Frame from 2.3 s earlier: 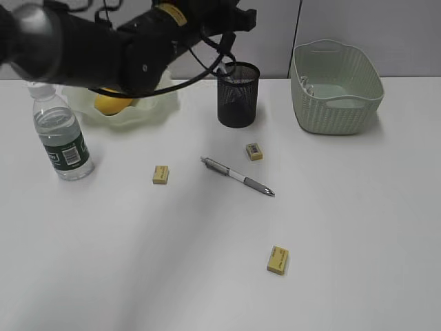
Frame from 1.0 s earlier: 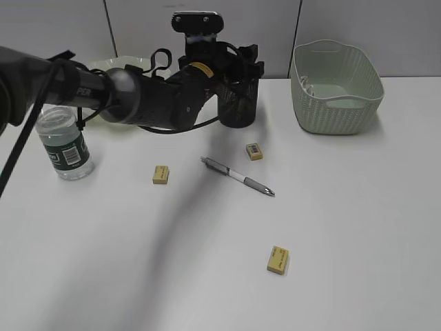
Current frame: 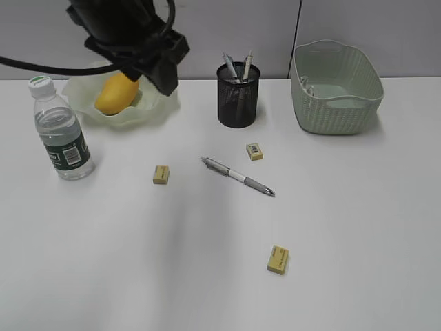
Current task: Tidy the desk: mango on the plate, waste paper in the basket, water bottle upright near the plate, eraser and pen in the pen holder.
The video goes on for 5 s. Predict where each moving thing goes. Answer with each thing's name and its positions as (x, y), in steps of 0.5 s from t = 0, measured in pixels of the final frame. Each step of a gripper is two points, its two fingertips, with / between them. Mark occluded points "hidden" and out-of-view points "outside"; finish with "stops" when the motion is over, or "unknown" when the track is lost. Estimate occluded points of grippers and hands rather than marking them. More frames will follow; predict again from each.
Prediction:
robot's left gripper: (139, 76)/(168, 89) (82, 73)/(113, 86) outside outside stops
robot's right gripper: outside outside outside outside outside outside outside (327, 130)/(356, 114) (269, 103)/(294, 88) (217, 147)/(237, 130) (224, 174)/(239, 157)

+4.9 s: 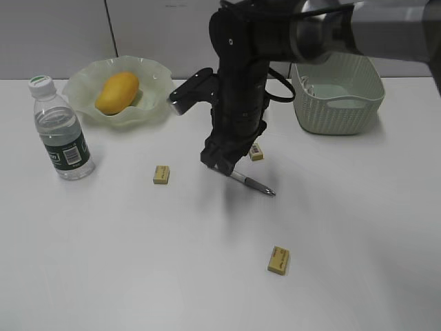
white pen with grey grip: (238, 177) (238, 177) (238, 177) (234, 137) (230, 98) (256, 33) (251, 5) (244, 26) (242, 54) (241, 74) (240, 87)
robot's right gripper: (224, 168)/(240, 151) (226, 177)/(240, 163) (226, 179)/(236, 169) (229, 176)/(233, 172) (225, 117)/(230, 113) (251, 3)/outside outside (245, 12)/(251, 11) (242, 46)/(248, 45) (226, 60)/(253, 52) (243, 92)/(269, 83)

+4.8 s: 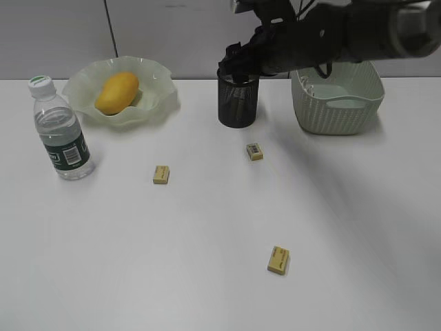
robot's left gripper: outside outside outside outside outside outside outside (96, 72)/(127, 75) (133, 136)/(161, 138) (139, 157)/(165, 161) (144, 168)/(168, 172)
robot's right gripper: (229, 69)/(257, 60) (294, 138)/(319, 123) (369, 126)/(401, 107) outside outside stops

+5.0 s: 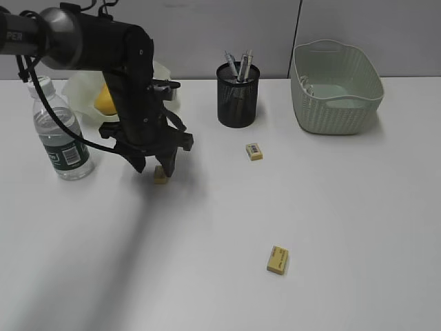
yellow eraser: (161, 174) (176, 128) (191, 81) (207, 35) hidden hidden hidden hidden hidden hidden hidden
robot's left gripper: (144, 167)/(169, 171) (145, 174)/(159, 177) (155, 146)/(166, 148) (201, 37)/(213, 34) (226, 49)/(236, 45) (237, 59)/(247, 58) (233, 56)/(251, 56) (218, 55)/(240, 56) (150, 46)/(176, 50) (118, 6)/(143, 8) outside

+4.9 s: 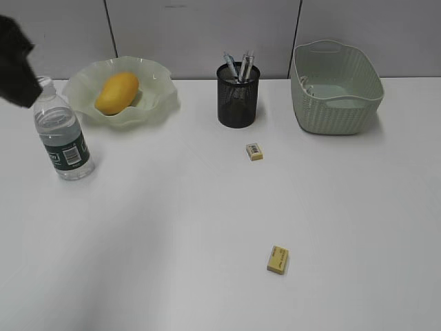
robot's left gripper: outside/(22, 96) outside outside stops
robot's right gripper: outside outside outside outside outside outside outside outside (368, 220)/(406, 207) (280, 249)/(316, 241) (256, 245)/(293, 248)

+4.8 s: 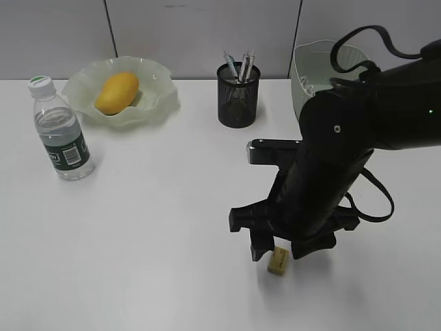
yellow eraser: (278, 260) (278, 259) (278, 258) (276, 242) (262, 170) (248, 98) (240, 54) hidden hidden hidden hidden
robot's right gripper: (256, 253)/(293, 252) (260, 257)/(296, 261) (265, 267)/(284, 270) (264, 248)/(280, 247) (255, 84)/(270, 83) (246, 23)/(259, 23) (233, 66)/(244, 66) (229, 65)/(257, 62) (254, 65)/(285, 57) (309, 16)/(349, 6) (433, 102)/outside

